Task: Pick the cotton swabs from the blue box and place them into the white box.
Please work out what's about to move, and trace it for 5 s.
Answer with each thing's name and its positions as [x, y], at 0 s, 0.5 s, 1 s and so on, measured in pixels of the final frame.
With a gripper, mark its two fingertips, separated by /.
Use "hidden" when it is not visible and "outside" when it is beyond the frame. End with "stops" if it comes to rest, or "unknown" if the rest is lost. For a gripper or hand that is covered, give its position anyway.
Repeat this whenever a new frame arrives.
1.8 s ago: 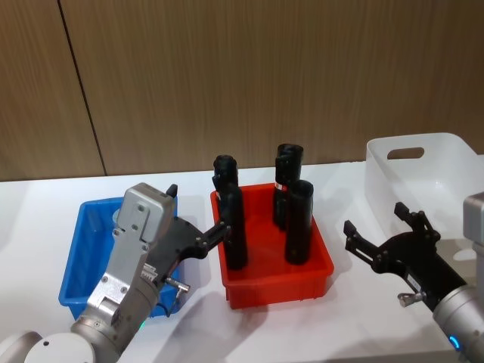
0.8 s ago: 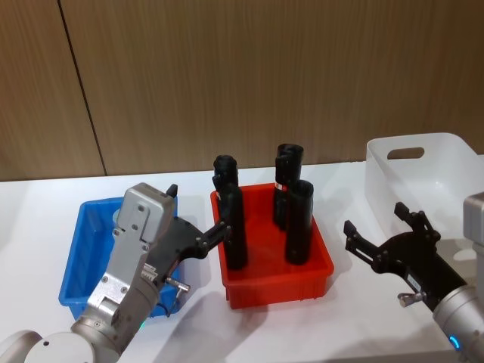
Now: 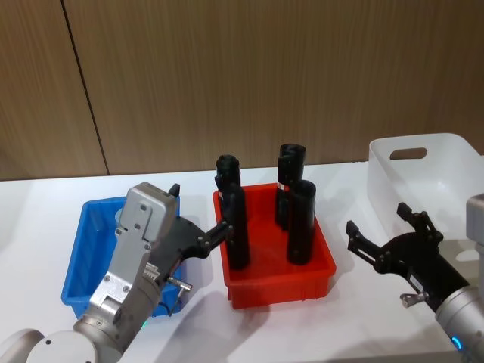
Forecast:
cotton swab jar with light blue lid: hidden hidden [130, 266] [130, 266] [130, 266] [130, 266] [130, 266] [130, 266] [132, 262] [135, 252] [150, 217]
robot's left gripper: [174, 193]/[223, 215] [155, 202]/[204, 221] [125, 218]/[173, 231] [106, 234]/[153, 244] [102, 244]/[146, 251] [101, 249]/[144, 256] [102, 251]/[143, 258] [104, 250]/[145, 258] [116, 253]/[142, 258] [120, 238]/[146, 245] [137, 197]/[165, 209]

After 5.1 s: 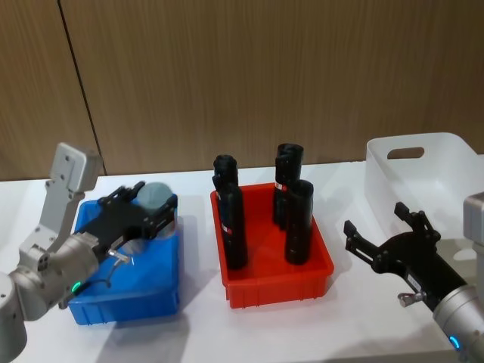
cotton swab jar with light blue lid: [157, 210] [207, 186] [259, 180] [273, 179] [281, 177] stops
robot's left gripper: [144, 191]/[172, 203] [190, 165]/[217, 182] [249, 153]/[273, 174] [271, 152]/[294, 171] stops
robot's right gripper: [348, 223]/[396, 206] [348, 223]/[396, 206] [348, 223]/[396, 206] [348, 223]/[396, 206] [348, 223]/[396, 206] [345, 224]/[394, 205] [324, 224]/[368, 198] [299, 224]/[339, 191] [296, 221]/[336, 190] [293, 214]/[332, 185] [284, 207]/[323, 180]

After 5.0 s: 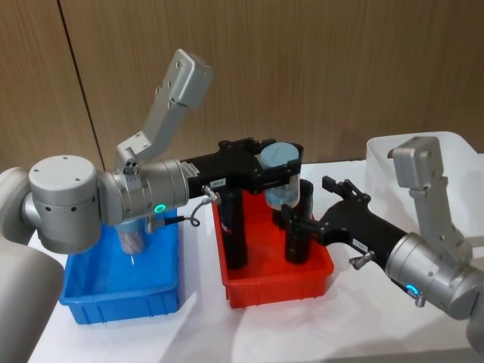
cotton swab jar with light blue lid: [281, 176] [281, 176] [282, 176] [286, 173] [289, 172] [291, 179] [311, 180] [345, 177] [401, 167] [438, 157] [439, 214]
robot's right gripper: [284, 207]/[323, 180] [274, 204]/[313, 177] [269, 201]/[307, 174] [270, 191]/[298, 172] [271, 186]/[296, 168] [271, 184]/[297, 166] [282, 183]/[308, 167] [323, 177]/[350, 164] [379, 162]/[408, 152] [418, 153]/[448, 145] [433, 156]/[467, 147]

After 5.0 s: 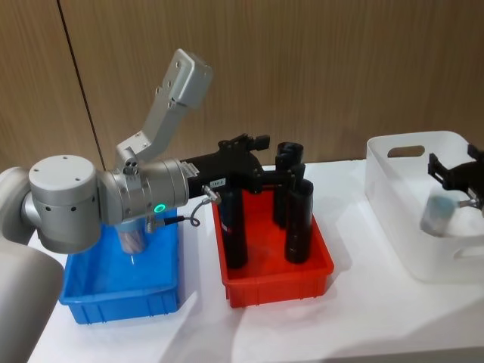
cotton swab jar with light blue lid: [439, 214] [411, 214] hidden hidden hidden hidden hidden hidden hidden hidden hidden
robot's left gripper: [267, 145]/[300, 173] [267, 145]/[300, 173] [267, 145]/[300, 173] [260, 149]/[294, 177] [239, 161]/[277, 189] [216, 173]/[258, 200] [192, 184]/[238, 209] [175, 193]/[224, 215] stops
robot's right gripper: [433, 156]/[467, 147] [438, 158]/[482, 148] [441, 157]/outside [437, 160]/[482, 150] [416, 174]/[462, 162] [391, 191]/[437, 177] [365, 210]/[412, 194] [348, 223]/[396, 206] [348, 223]/[396, 206] [347, 224]/[395, 206] [341, 221]/[385, 203]

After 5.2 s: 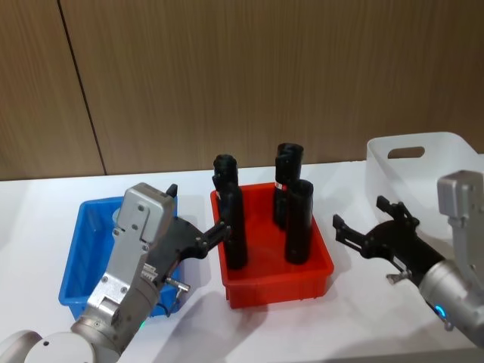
black roll of garbage bags: [299, 222] [299, 222] [299, 222] [299, 222] [299, 222] [299, 221] [299, 220] [302, 202] [308, 174] [351, 137] [411, 118]
robot's right gripper: [336, 218]/[378, 199] [321, 206]/[358, 189] [306, 199]/[340, 182] [295, 197]/[328, 180] [290, 196]/[323, 178] [287, 192]/[317, 175] [286, 188]/[303, 178] [285, 180]/[299, 171] [296, 143]/[309, 136] [342, 97]/[357, 90] [407, 73]/[424, 68]

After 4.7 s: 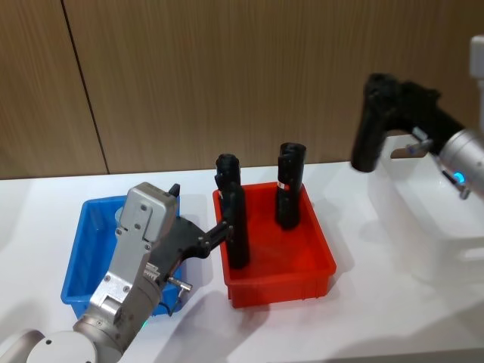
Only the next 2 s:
black roll of garbage bags: [374, 123] [436, 115] [442, 144] [447, 174] [451, 197]
robot's right gripper: [368, 84]/[383, 77] [430, 76]/[447, 70] [457, 96]/[476, 91] [456, 104]/outside [459, 104]/outside

